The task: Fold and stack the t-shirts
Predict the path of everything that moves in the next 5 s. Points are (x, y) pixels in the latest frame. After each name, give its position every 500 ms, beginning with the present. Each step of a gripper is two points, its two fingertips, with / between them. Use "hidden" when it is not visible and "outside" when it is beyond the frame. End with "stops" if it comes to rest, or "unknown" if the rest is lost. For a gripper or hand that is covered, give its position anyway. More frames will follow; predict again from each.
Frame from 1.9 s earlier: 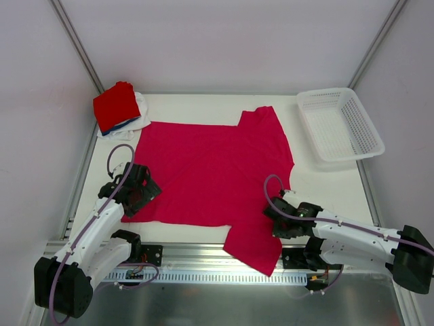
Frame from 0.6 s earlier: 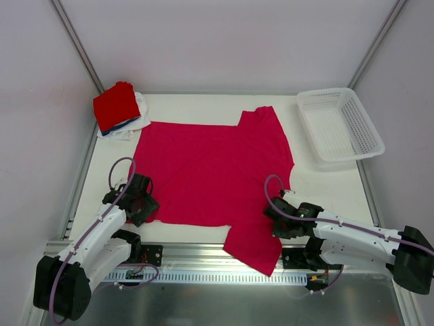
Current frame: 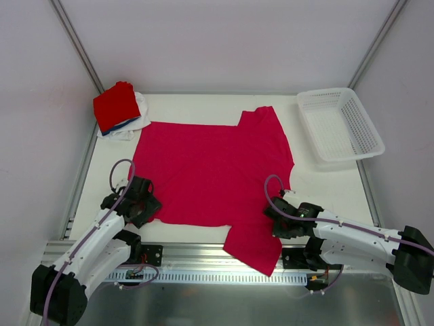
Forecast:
crimson t-shirt: (218, 179) (218, 179) (218, 179) (218, 179) (218, 179) (218, 179) (218, 177) (218, 174) (218, 169) (217, 165) (217, 162)
robot's left gripper: (147, 220)/(159, 208) (146, 224)/(164, 208) (151, 230)/(165, 216) (149, 223)/(159, 213) (148, 219)/(152, 215) (150, 216)/(150, 215) (151, 204)/(151, 203) (150, 194)/(150, 193) (148, 193)/(149, 192) (152, 186)/(153, 186) (154, 181)/(155, 181)
robot's right gripper: (276, 234)/(276, 234) (276, 234)/(276, 234) (276, 234)/(276, 234) (276, 234)/(276, 234) (276, 233)/(276, 233) (276, 231)/(276, 231) (269, 217)/(269, 217) (261, 204)/(261, 204) (263, 193)/(263, 193) (274, 184)/(274, 184) (273, 174)/(273, 174)

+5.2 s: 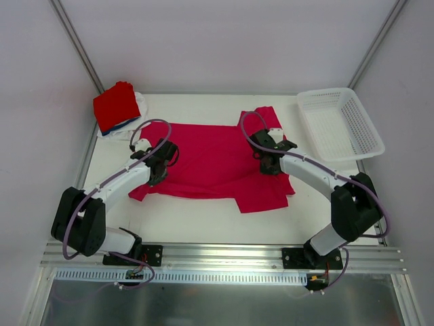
crimson t-shirt: (217, 161) (217, 158) (217, 158) (220, 158) (224, 157) (227, 156) stops
robot's left gripper: (153, 180)/(154, 180) (151, 178)/(151, 177) (143, 183)/(163, 172) (143, 182)/(163, 171) (143, 182)/(163, 171) (142, 179)/(162, 167) (148, 191)/(169, 180) (145, 197)/(165, 186) (145, 200)/(165, 188) stops
robot's right gripper: (272, 171)/(272, 171) (278, 167)/(278, 167) (279, 168)/(279, 168) (285, 167)/(285, 167) (282, 163)/(302, 167) (286, 150)/(309, 155) (290, 192)/(313, 201) (282, 194)/(303, 203) (289, 191)/(309, 201) (288, 187)/(306, 196) (290, 186)/(303, 193)

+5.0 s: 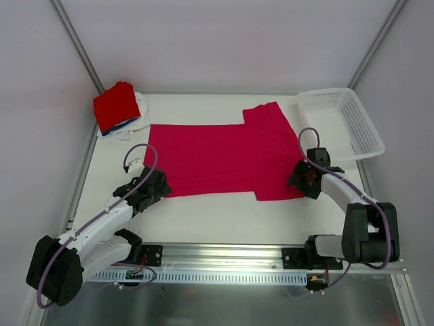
robot's left gripper: (144, 200)/(164, 189) (144, 200)/(165, 189) (144, 200)/(164, 189) (144, 200)/(164, 189) (144, 200)/(164, 189) (144, 201)/(164, 189) (144, 194)/(165, 183) (143, 190)/(164, 179) (144, 189)/(162, 177) (146, 193)/(162, 179) (150, 192)/(158, 185)
robot's right gripper: (289, 185)/(303, 193) (295, 191)/(295, 191) (293, 183)/(293, 183) (287, 156)/(287, 156) (273, 139)/(273, 139) (273, 133)/(274, 133) (279, 137)/(299, 143) (293, 148)/(316, 158) (297, 162)/(320, 172) (299, 166)/(323, 176) (299, 170)/(324, 180)

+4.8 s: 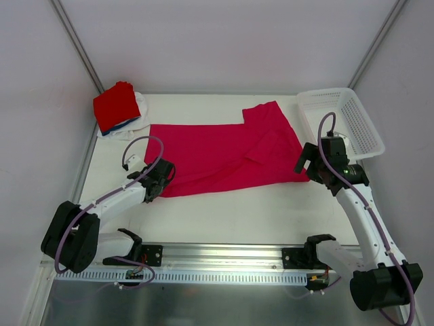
robot's left gripper: (149, 193)/(159, 183) (152, 190)/(155, 187) (154, 188)/(154, 187) (153, 177)/(154, 176) (150, 171)/(151, 171) (146, 166)/(147, 166) (139, 157)/(158, 143) (147, 124)/(167, 112) (150, 136)/(171, 126) stops
robot's right gripper: (299, 168)/(323, 178) (299, 171)/(324, 181) (299, 173)/(323, 182) (298, 174)/(322, 184) (297, 174)/(321, 183) (295, 173)/(318, 182) (293, 172)/(316, 180) (273, 101)/(294, 108) (271, 108)/(287, 116) (271, 98)/(287, 107) (269, 97)/(281, 108)

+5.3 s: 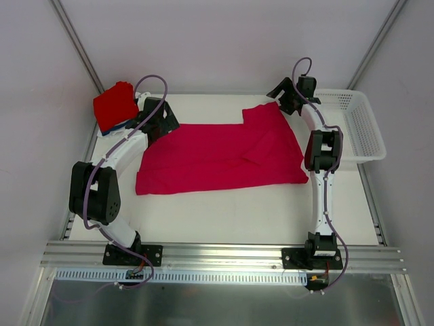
crimson t-shirt: (223, 152) (223, 152) (223, 152) (222, 153) (222, 153) (222, 153) (222, 153) (222, 153) (222, 155) (221, 158) (221, 163)
robot's left gripper: (153, 135)/(174, 125) (153, 135)/(174, 125) (144, 134)/(163, 122) (139, 136)/(154, 123) (148, 129)/(160, 116) (155, 129)/(166, 116) (161, 127)/(163, 125) (160, 127)/(160, 127) (161, 118)/(162, 118) (158, 127)/(159, 127) (155, 138)/(156, 138)
robot's right gripper: (268, 96)/(279, 108) (268, 106)/(271, 109) (270, 111)/(270, 111) (274, 111)/(274, 111) (274, 115)/(274, 115) (274, 118)/(274, 118) (274, 117)/(274, 117) (276, 117)/(276, 117) (280, 113)/(280, 113) (284, 122)/(284, 122) (285, 141)/(285, 141)

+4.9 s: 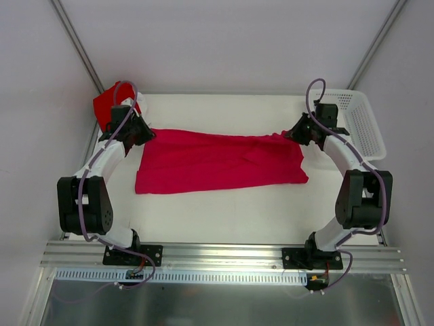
crimson t-shirt: (220, 161) (222, 167) stops
robot's left gripper: (155, 135)/(155, 135) (157, 149)/(158, 149) (152, 153)/(152, 153) (137, 166)/(149, 160) (128, 168)/(141, 160) (147, 158)/(159, 151) (163, 162)/(172, 156) (164, 160)/(173, 155) (170, 170)/(178, 166) (178, 154)/(185, 152) (176, 153)/(183, 151)
robot's right gripper: (286, 136)/(286, 136) (286, 152)/(286, 152) (289, 156)/(289, 156) (292, 170)/(292, 170) (290, 171)/(309, 182) (294, 169)/(314, 180) (295, 172)/(315, 183) (294, 172)/(315, 184) (295, 177)/(315, 188) (293, 180)/(313, 191) (292, 182)/(312, 193)

